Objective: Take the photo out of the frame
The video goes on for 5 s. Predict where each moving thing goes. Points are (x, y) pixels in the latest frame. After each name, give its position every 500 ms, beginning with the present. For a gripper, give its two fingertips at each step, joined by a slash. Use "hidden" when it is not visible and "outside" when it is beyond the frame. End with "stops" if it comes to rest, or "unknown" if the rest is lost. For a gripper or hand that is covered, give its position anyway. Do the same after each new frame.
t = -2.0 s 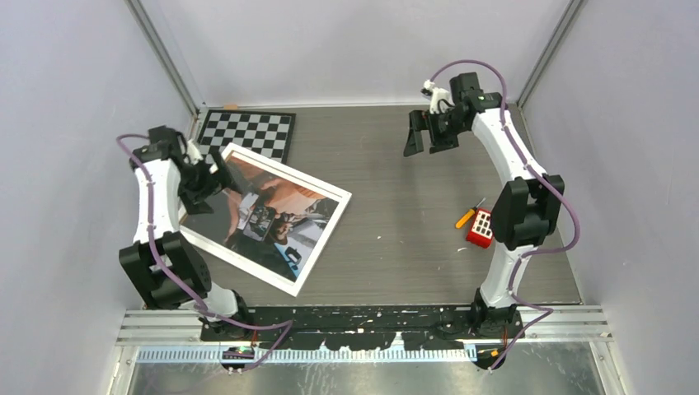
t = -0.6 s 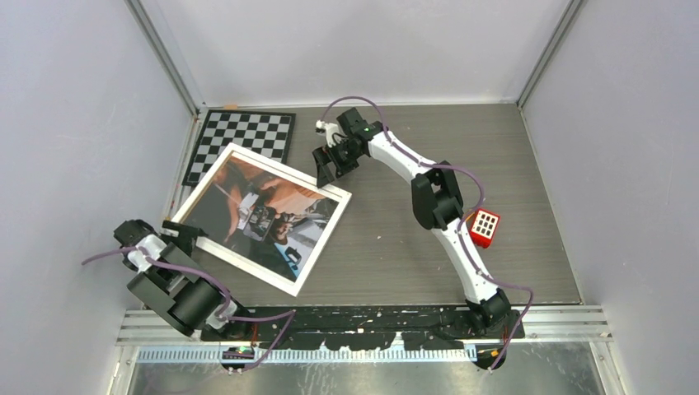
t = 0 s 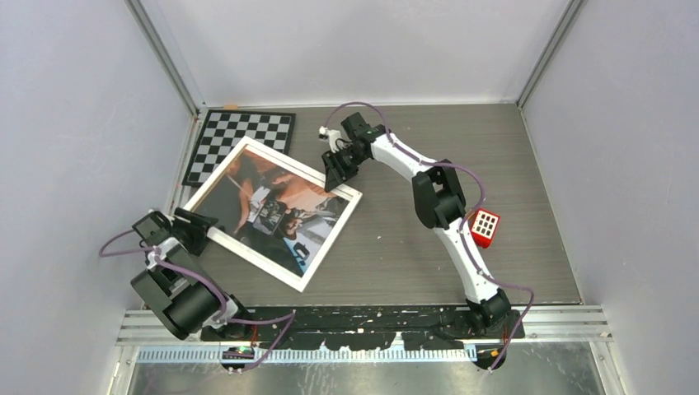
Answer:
white picture frame with photo and brown backing: (273, 208) (305, 204) (332, 199) (341, 195) (348, 192) (348, 192) (348, 192) (365, 194) (374, 192) (367, 192) (365, 191)
robot's left gripper: (210, 236)/(215, 219) (228, 212)/(234, 204) (281, 175)/(288, 170) (315, 163)/(327, 159) (311, 139)/(333, 138) (275, 193)/(297, 182) (272, 224)/(295, 211) (284, 219)/(306, 205) (297, 182)/(318, 174) (301, 161)/(322, 158) (307, 140)/(328, 148)
robot's right gripper: (326, 192)/(333, 188) (357, 214)/(363, 213) (385, 225)/(398, 225) (388, 241)/(408, 241) (373, 243)/(390, 237) (387, 150)/(408, 146) (387, 144)/(408, 142) (405, 158)/(423, 157) (430, 190)/(449, 193) (422, 206)/(441, 215) (420, 198)/(439, 207)

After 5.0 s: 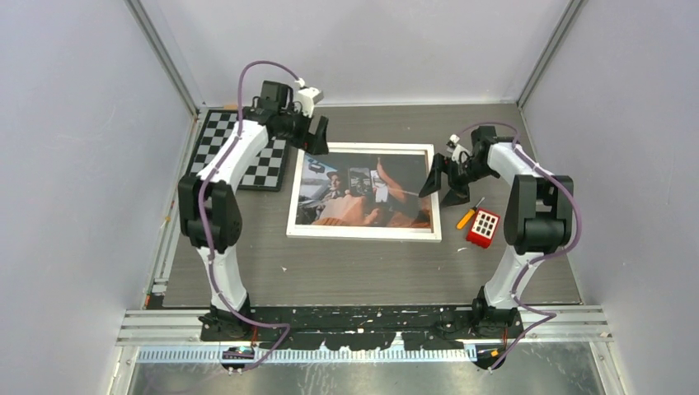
robot's left gripper: (309, 141)/(329, 151) (363, 208)/(370, 231) (380, 231)/(381, 251) (381, 233)/(381, 241) (380, 233)/(380, 237) (380, 229)/(381, 234) (377, 216)/(379, 227) (358, 204)/(359, 234) (365, 201)/(364, 222) (364, 203)/(363, 211) (369, 188)/(369, 197)
robot's right gripper: (420, 196)/(439, 205) (431, 193)/(449, 206) (437, 188)/(454, 203) (436, 194)/(452, 210) (434, 196)/(450, 212) (424, 204)/(436, 220) (422, 200)/(426, 207) (422, 198)/(425, 206) (423, 199)/(426, 207) (424, 193)/(429, 208) (441, 170)/(452, 192)

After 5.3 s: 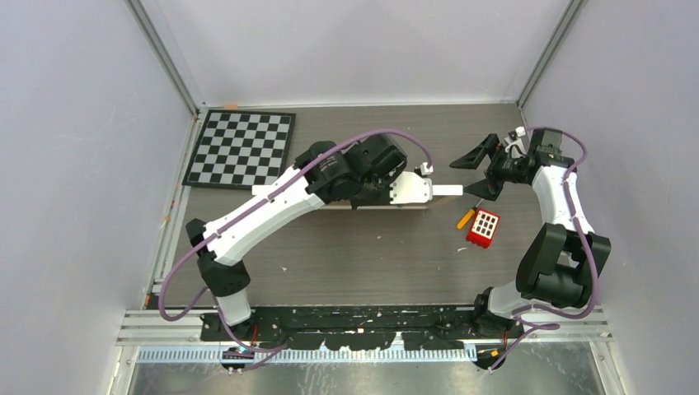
white picture frame with photo and brown backing: (357, 196) (352, 206) (334, 197) (348, 201) (358, 206) (363, 211) stops
robot's left gripper: (371, 188)/(371, 197) (362, 183)/(364, 190) (335, 150)/(339, 151) (317, 164)/(321, 161) (318, 179)/(322, 176) (305, 202)/(321, 191) (304, 196)/(323, 190) (312, 191)/(332, 195) (317, 197)/(335, 203) (312, 193)/(330, 199) (310, 191)/(329, 196)
robot's right gripper: (451, 166)/(463, 188) (451, 172)/(464, 193) (450, 181)/(465, 202) (445, 189)/(461, 210) (421, 203)/(440, 221) (411, 195)/(431, 211) (423, 186)/(445, 195) (458, 205)/(478, 194) (473, 202)/(477, 185) (468, 211)/(467, 195) (471, 220)/(468, 204)

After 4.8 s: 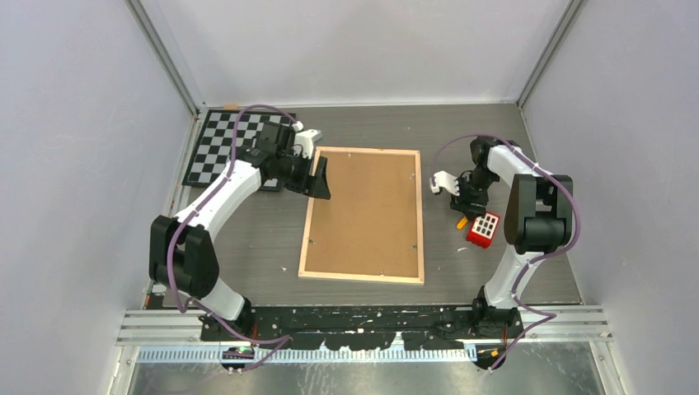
orange-handled screwdriver: (470, 214) (470, 214) (463, 203) (462, 161) (403, 167) (363, 181) (363, 182) (362, 184) (353, 185) (319, 185) (306, 195)
robot's left gripper: (311, 190)/(329, 196) (310, 190)/(328, 195) (299, 167)/(317, 171) (291, 124)/(314, 134) (330, 161)/(343, 155) (352, 176)/(358, 172) (359, 180)/(362, 178) (361, 185)/(364, 183) (352, 183)/(354, 182) (314, 187)/(317, 188) (306, 193)/(309, 195)
robot's right gripper: (469, 219)/(467, 203) (475, 218)/(471, 203) (470, 204)/(470, 203) (468, 165)/(468, 163) (393, 173)/(393, 171) (369, 186)/(369, 184) (366, 188)/(366, 186) (366, 190)/(366, 188) (371, 211)/(375, 191) (407, 209)/(427, 202) (411, 205)/(429, 206)

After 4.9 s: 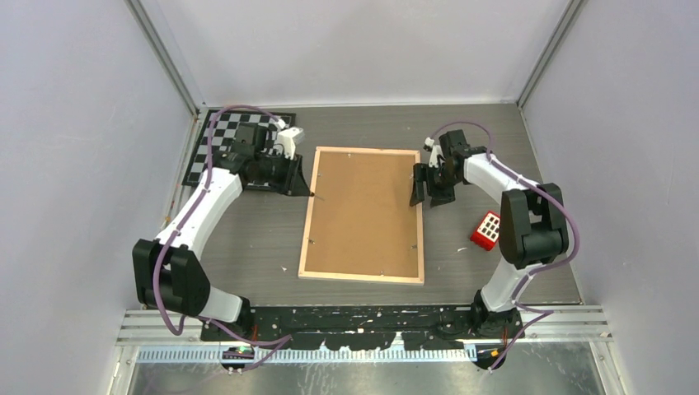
white picture frame with photo and brown backing: (364, 214) (364, 209) (365, 189) (365, 188) (365, 188) (365, 188) (368, 194) stops
orange-handled screwdriver: (307, 192) (298, 212) (293, 216) (298, 217) (300, 210) (299, 206) (311, 212) stops
robot's left gripper: (306, 191)/(309, 193) (297, 213)/(300, 216) (293, 218)/(296, 222) (299, 215)/(301, 219) (292, 206)/(295, 209) (293, 204)/(296, 207) (310, 209)/(312, 213) (314, 222)/(315, 226) (314, 213)/(315, 218) (315, 208)/(317, 213) (314, 214)/(316, 218)
robot's right gripper: (412, 204)/(430, 205) (416, 202)/(421, 202) (410, 175)/(423, 177) (391, 195)/(406, 189) (375, 253)/(381, 233) (373, 252)/(373, 240) (388, 258)/(387, 252) stops

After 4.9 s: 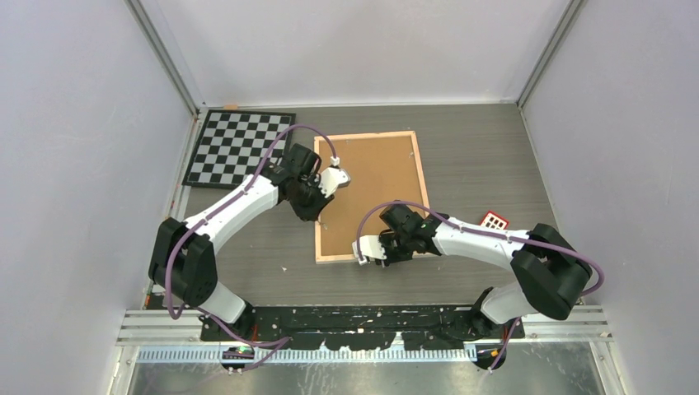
white picture frame with photo and brown backing: (370, 196) (370, 196) (371, 197) (371, 197) (376, 199) (376, 199) (376, 199) (375, 199) (370, 202) (363, 208) (363, 208)
orange-handled screwdriver: (315, 215) (315, 215) (318, 216) (321, 217) (318, 197) (306, 186) (303, 182) (301, 183) (300, 183) (299, 178) (295, 172)
robot's left gripper: (313, 214)/(316, 218) (316, 215)/(318, 219) (320, 215)/(323, 219) (324, 215)/(327, 219) (320, 194)/(323, 198) (305, 182)/(309, 184) (301, 177)/(305, 179) (299, 178)/(303, 181) (300, 178)/(304, 181) (298, 176)/(302, 178) (295, 170)/(299, 173)
robot's right gripper: (389, 258)/(388, 252) (389, 258)/(388, 252) (389, 258)/(388, 252) (390, 258)/(389, 253) (404, 253)/(405, 229) (421, 194)/(447, 186) (426, 190)/(444, 189) (422, 186)/(428, 186) (416, 185)/(418, 184) (405, 184)/(408, 183) (405, 185)/(407, 184)

